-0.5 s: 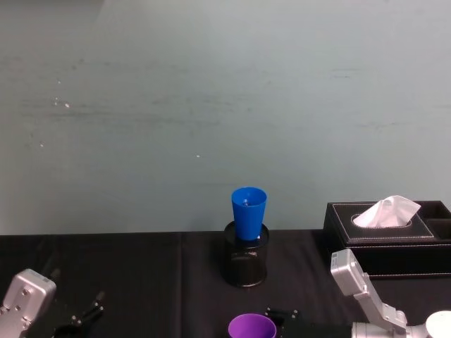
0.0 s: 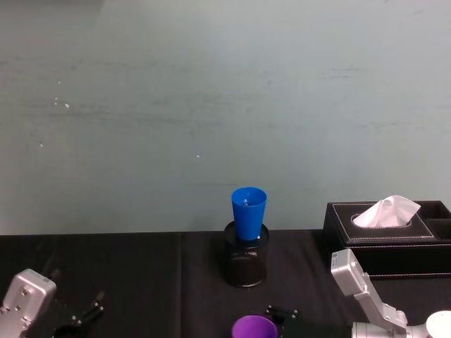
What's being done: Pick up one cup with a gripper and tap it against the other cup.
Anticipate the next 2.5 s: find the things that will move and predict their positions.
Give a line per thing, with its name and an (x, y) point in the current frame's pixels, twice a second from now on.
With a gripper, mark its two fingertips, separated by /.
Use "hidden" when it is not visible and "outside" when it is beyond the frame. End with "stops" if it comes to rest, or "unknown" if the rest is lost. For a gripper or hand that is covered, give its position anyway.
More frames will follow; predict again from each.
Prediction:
robot's right gripper: outside/(249, 318) outside/(250, 315) outside/(251, 306) (271, 302)/(297, 266) (298, 294)/(330, 265) (298, 294)/(330, 266)

